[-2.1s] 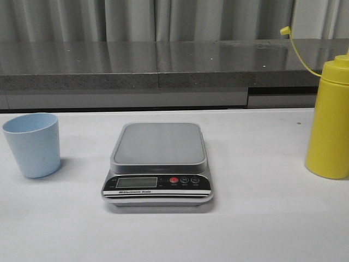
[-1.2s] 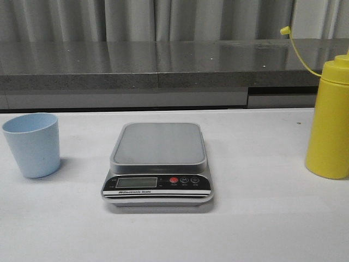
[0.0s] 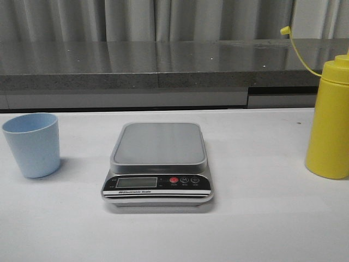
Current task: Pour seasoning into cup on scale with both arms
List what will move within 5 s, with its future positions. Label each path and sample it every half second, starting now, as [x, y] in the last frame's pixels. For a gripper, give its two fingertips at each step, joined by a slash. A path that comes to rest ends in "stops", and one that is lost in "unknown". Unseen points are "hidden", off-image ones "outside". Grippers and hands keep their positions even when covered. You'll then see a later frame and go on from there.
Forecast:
light blue cup: [33, 145] [33, 145] [33, 145] [30, 145] [44, 122] [110, 99] [150, 104] [156, 119] stops
robot's left gripper: outside outside outside/[19, 130] [2, 157]/[23, 157] [20, 149]/[22, 149] [101, 82]/[103, 82] [143, 125]/[145, 125] [138, 115]/[161, 117] [140, 69]/[154, 69] [128, 24]/[128, 24] [29, 28]/[29, 28]

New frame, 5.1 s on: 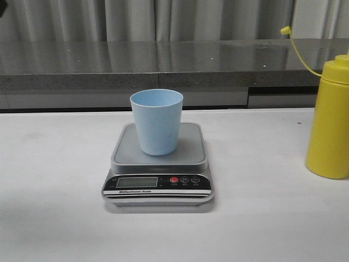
yellow squeeze bottle: [335, 115] [335, 115] [335, 115] [335, 115] [335, 115] [335, 115] [335, 115] [336, 115] [335, 113] [333, 111] [333, 101]
robot's left gripper: [1, 24]/[1, 24] outside outside outside stops
robot's right gripper: outside outside outside outside outside outside outside outside outside [330, 145]/outside [329, 143]/outside

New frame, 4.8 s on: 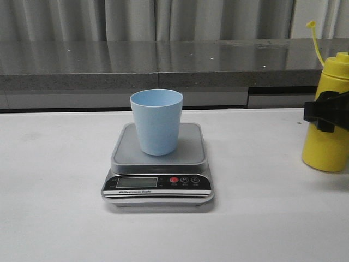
yellow squeeze bottle: [333, 110] [334, 87] [310, 56] [285, 35] [270, 31] [254, 52] [243, 35] [244, 44] [234, 43] [243, 37] [280, 28]
robot's right gripper: [331, 145]/outside [332, 126]/outside [311, 104]/[337, 85] [289, 78]/[306, 49] [275, 82]/[281, 49] [265, 100]/[260, 67] [255, 81]/[250, 47] [256, 85]/[241, 56] [246, 83]/[229, 54] [245, 82]/[227, 54] [272, 72]/[276, 37]

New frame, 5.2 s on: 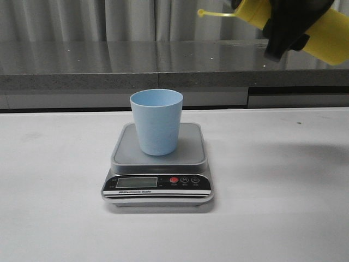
yellow squeeze bottle: [294, 25] [307, 41] [319, 57] [330, 81] [330, 104] [330, 109] stops
robot's right gripper: [296, 69]/[315, 37] [305, 70]/[339, 57] [312, 94]/[345, 92] [332, 107]/outside [324, 143]/outside [320, 143]/outside [338, 144]/outside outside outside outside outside

